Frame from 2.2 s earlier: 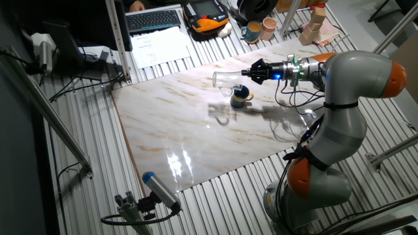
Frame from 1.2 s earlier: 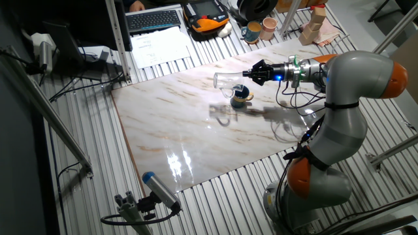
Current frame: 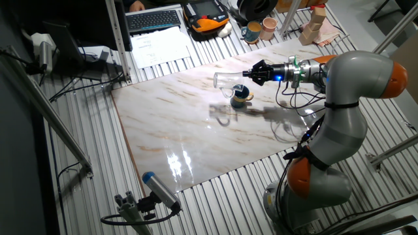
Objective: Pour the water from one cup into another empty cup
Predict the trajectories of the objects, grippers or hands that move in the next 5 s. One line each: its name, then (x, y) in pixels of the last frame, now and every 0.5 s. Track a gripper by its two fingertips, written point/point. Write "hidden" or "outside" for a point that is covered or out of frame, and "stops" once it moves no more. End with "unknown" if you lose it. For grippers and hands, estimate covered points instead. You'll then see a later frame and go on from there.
clear glass mug: (229, 82) (227, 81) (219, 76) (214, 76) (210, 79) (209, 80) (209, 82) (209, 84) (210, 85) stops
gripper: (242, 74)/(242, 75) (240, 72)/(240, 72) (232, 66)/(232, 67) (224, 65)/(225, 66) (218, 66)/(218, 67) (212, 68)/(212, 68) (208, 70)/(209, 70) (207, 72)/(208, 72) (206, 76)/(207, 76) stops

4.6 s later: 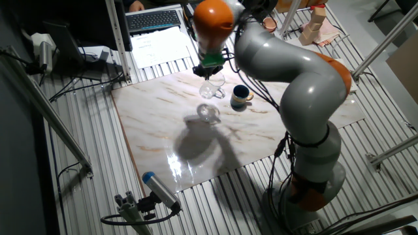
clear glass mug: (212, 86) (214, 86) (214, 86) (215, 87) (215, 89) (215, 91) (214, 94) (214, 98) (213, 99) stops
gripper: (206, 78)/(207, 78) (208, 79)/(208, 78) (208, 80)/(209, 79) (208, 83)/(209, 83) (208, 84)/(209, 84) (208, 87)/(208, 86) (208, 89)/(209, 89) (207, 92)/(208, 91) (206, 92)/(207, 92) stops

